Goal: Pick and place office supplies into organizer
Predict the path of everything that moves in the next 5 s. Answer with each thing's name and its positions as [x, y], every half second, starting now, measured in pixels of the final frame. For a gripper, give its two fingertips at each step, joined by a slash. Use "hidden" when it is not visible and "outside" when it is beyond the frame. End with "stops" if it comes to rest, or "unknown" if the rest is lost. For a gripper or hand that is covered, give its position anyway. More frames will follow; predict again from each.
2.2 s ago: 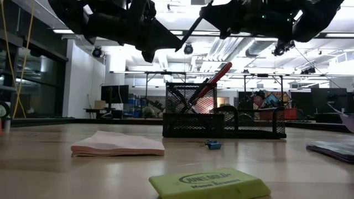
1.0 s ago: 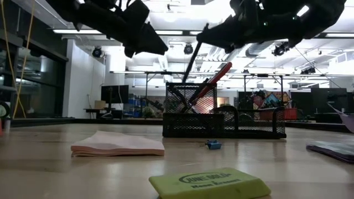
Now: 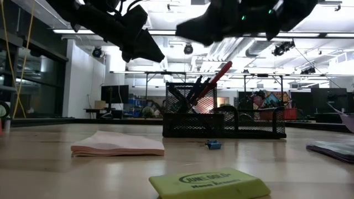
robot's left gripper: [161, 59]/[164, 57] [161, 60]/[164, 58] [161, 62]/[163, 60] [159, 64]/[162, 62] [160, 65]/[162, 62] [160, 65]/[162, 62] [160, 65]/[162, 62] [159, 66]/[161, 63] [159, 66]/[161, 63] [162, 62]/[163, 59] [158, 65]/[161, 64]
robot's right gripper: [176, 29]/[175, 34] [197, 49]/[198, 51] [205, 75]/[207, 76] [205, 96]/[206, 98] [213, 104]/[214, 107] [212, 118]/[213, 119] [211, 123]/[212, 124] [211, 130]/[211, 130] [213, 132]/[213, 132] [208, 113]/[208, 113] [199, 87]/[199, 87]

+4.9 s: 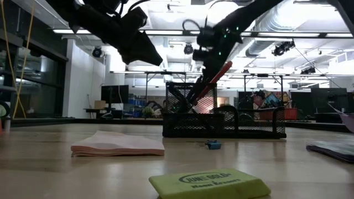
black pen: [201, 85] [200, 60] [198, 36] [198, 18] [199, 13] [199, 12] [199, 12] [199, 16] [198, 23] [195, 30] [185, 53]
robot's left gripper: [160, 63]/[162, 61] [161, 59]/[164, 57] [178, 28]/[179, 22] [186, 17]/[185, 11] [186, 2]/outside [197, 7]/[197, 2] outside outside [198, 14]/[198, 13] [194, 23]/[195, 23] [185, 41]/[185, 41]
robot's right gripper: [200, 91]/[200, 91] [200, 65]/[200, 65] [203, 49]/[203, 49] [203, 37]/[203, 37] [203, 32]/[203, 33] [203, 32]/[203, 32] [203, 34]/[203, 34] [203, 34]/[203, 34] [207, 48]/[205, 51] [212, 56]/[210, 59] [220, 44]/[219, 47]

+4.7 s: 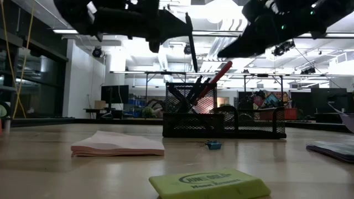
black pen: [191, 43] [181, 59] [179, 79] [184, 101] stops
robot's left gripper: [191, 31]/[192, 31] [182, 47]/[182, 46] [182, 61]/[183, 60] [181, 65]/[183, 61] [182, 61]/[184, 57] [184, 57]/[184, 52] [182, 53]/[179, 46] [181, 49]/[178, 42] [180, 52]/[178, 44] [178, 58]/[176, 52] [176, 60]/[172, 52]
robot's right gripper: [218, 54]/[217, 56] [220, 45]/[219, 48] [220, 46]/[219, 48] [220, 46]/[219, 48] [221, 47]/[219, 49] [221, 45]/[220, 50] [232, 37]/[226, 44] [238, 51]/[225, 59] [256, 69]/[233, 75] [220, 101]/[191, 107] [289, 87]/[221, 100]

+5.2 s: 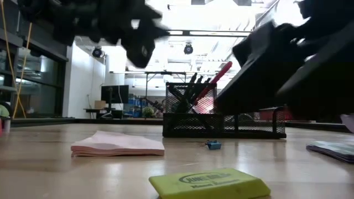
yellow eraser: [210, 185] [210, 185] [210, 185] [208, 184] [192, 160] [167, 87] [175, 140] [190, 144] [200, 147] stops
blue binder clip: [213, 145] [213, 145] [213, 145] hidden hidden [213, 145] [215, 145] [220, 144] [223, 144] stops
robot's left gripper: [176, 39]/[170, 27] outside [163, 2]/outside [163, 3]/outside [162, 8]/outside [161, 16]/[156, 2] [158, 35]/[156, 23] [155, 32]/[151, 20] [154, 45]/[150, 34] [149, 58]/[145, 48] [144, 71]/[141, 63]
robot's right gripper: [274, 104]/[219, 108] [267, 170]/[217, 149] [253, 181]/[210, 158] outside/[199, 182] [200, 170]/[194, 165] [171, 44]/[170, 45] [170, 59]/[170, 59] [189, 87]/[186, 88] [189, 104]/[194, 106] [231, 141]/[216, 130] [202, 126]/[193, 118]

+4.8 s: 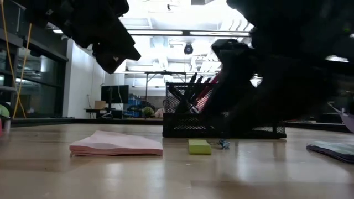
purple sticky note pad: [335, 150] [337, 150] [339, 150] [341, 150] stops
robot's left gripper: [146, 62]/[142, 53] [141, 87]/[134, 82] [158, 51]/[145, 53] [160, 90]/[148, 96] [179, 95]/[170, 97] [173, 82]/[172, 82] outside outside outside outside outside
robot's right gripper: [213, 130]/[200, 117] [219, 125]/[209, 121] outside/[320, 155] [327, 77]/[295, 84] [345, 26]/[300, 46] [257, 27]/[253, 43] [189, 65]/[202, 84] [193, 82]/[210, 98] [192, 99]/[225, 118] [195, 134]/[230, 148] [167, 112]/[196, 126]

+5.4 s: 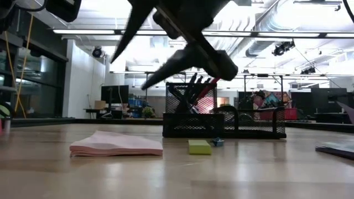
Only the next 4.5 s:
robot's right gripper: [116, 63]/[143, 87] [153, 71]/[177, 85] [142, 91]/[166, 98] [184, 104]/[205, 106] [186, 129]/[210, 129] [176, 129]/[211, 130] [180, 146]/[214, 146] [194, 150]/[212, 149] [202, 146]/[203, 146] [184, 141]/[185, 141]

